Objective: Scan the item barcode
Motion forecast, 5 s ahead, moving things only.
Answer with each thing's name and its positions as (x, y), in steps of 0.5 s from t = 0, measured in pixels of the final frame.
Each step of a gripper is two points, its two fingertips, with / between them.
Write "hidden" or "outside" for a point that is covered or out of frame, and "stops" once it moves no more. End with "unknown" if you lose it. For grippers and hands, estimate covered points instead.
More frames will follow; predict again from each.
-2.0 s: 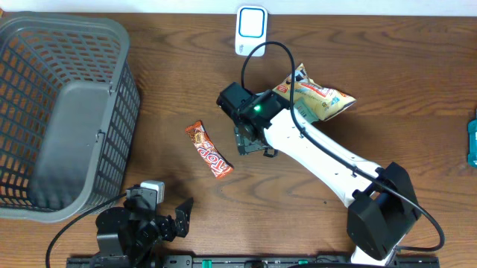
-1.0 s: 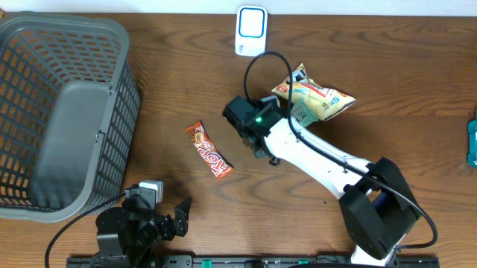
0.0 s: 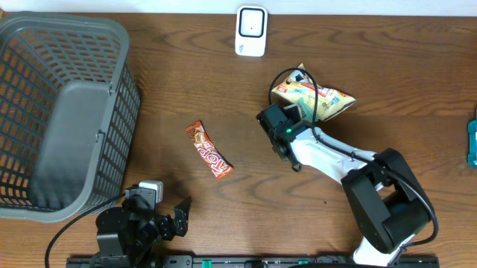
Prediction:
small orange and white pack: hidden (286, 152) (248, 147) (253, 116) (271, 106) (268, 110) (253, 80) (257, 35) (252, 14) (292, 32) (400, 87)
robot's right gripper: (304, 141)/(304, 141) (280, 140)/(280, 140) (251, 140)/(251, 140) (256, 114)/(256, 114) (273, 106)/(273, 106) (267, 108)/(267, 108) (256, 72)/(256, 72) (262, 29)/(262, 29) (257, 8)/(257, 8) (283, 32)/(283, 32) (452, 75)/(452, 75)

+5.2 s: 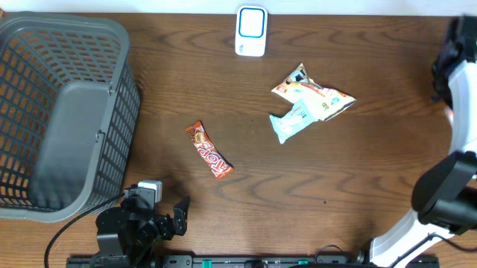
small orange and white pack: (454, 115) (458, 169) stops
pale teal wipes packet: (294, 121) (294, 121) (294, 121) (294, 121) (294, 121) (294, 120) (288, 116) (267, 105) (230, 98) (238, 119) (244, 131)
robot's right gripper: (474, 115)/(474, 115) (473, 144)/outside (364, 87)/(387, 115) (274, 85)/(299, 101) (265, 106)/(288, 122) (276, 102)/(293, 117) (287, 113)/(287, 113) (268, 95)/(268, 95) (226, 105)/(226, 105) (230, 126)/(230, 126) (240, 131)/(246, 134)

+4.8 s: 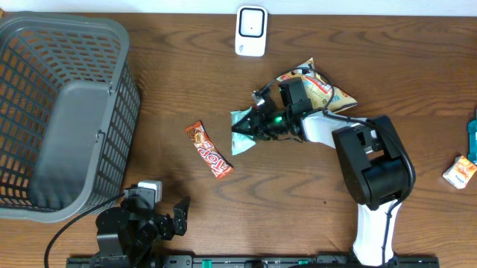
pale teal wipes packet: (244, 131) (245, 132) (247, 132) (257, 126) (270, 121) (262, 131) hidden hidden hidden hidden (306, 17)
robot's right gripper: (234, 129)/(239, 132) (246, 124)/(254, 130) (247, 128)/(249, 129) (260, 124)/(261, 124) (270, 113)/(270, 113) (260, 131)/(260, 131) (265, 88)/(266, 88) (262, 36)/(262, 35) (250, 8)/(250, 7) (255, 7)/(255, 6) (295, 7)/(296, 7)

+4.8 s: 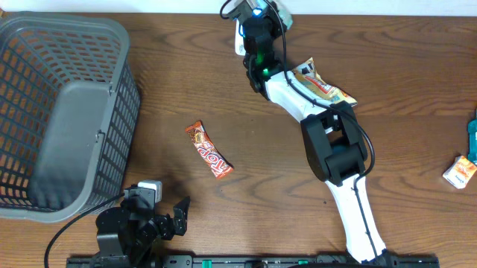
pale teal wipes packet: (277, 16) (350, 19) (432, 83) (443, 126) (448, 146) stops
yellow snack bag: (316, 90) (316, 90) (316, 90) (316, 90) (316, 90) (316, 90) (315, 93) (314, 95) (316, 102) (319, 107) (319, 107)
robot's right gripper: (275, 5)/(275, 5) (357, 15)/(357, 15) (440, 85)/(441, 85) (447, 135)/outside (420, 71)/(461, 87) (348, 72)/(348, 72) (317, 109)/(317, 109) (313, 64)/(317, 64) (308, 95)/(308, 95) (315, 85)/(319, 85) (283, 119)/(313, 105)

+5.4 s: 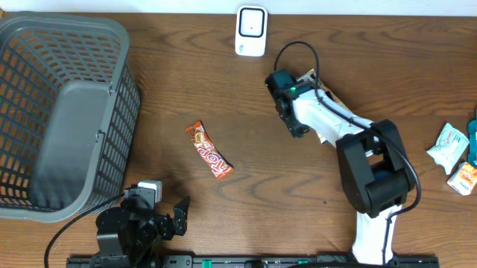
yellow snack bag: (320, 105) (316, 104) (259, 132) (258, 153) (258, 153) (258, 153) (258, 151) (247, 143) (238, 129) (240, 118) (241, 119)
robot's right gripper: (308, 124)/(336, 109) (315, 119)/(315, 119) (275, 124)/(275, 124) (262, 136)/(267, 134) (240, 160)/(262, 132) (251, 172)/(272, 145) (254, 162)/(261, 154) (236, 155)/(236, 155) (230, 124)/(230, 125) (232, 120)/(232, 120) (232, 121)/(232, 121)

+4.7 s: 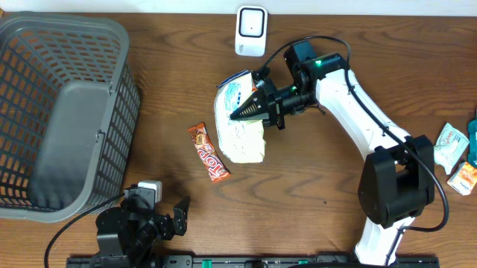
yellow snack bag: (240, 118) (242, 121) (239, 92) (247, 31) (247, 18) (283, 34) (385, 56) (433, 103) (426, 109) stops
robot's right gripper: (232, 120)/(232, 120) (236, 123)/(236, 124) (232, 89)/(232, 89) (244, 25)/(244, 25) (238, 14)/(239, 13) (280, 34)/(281, 33) (411, 50)/(411, 50) (422, 101)/(450, 113) (402, 59)/(440, 77) (233, 96)/(267, 87) (189, 153)/(212, 133)

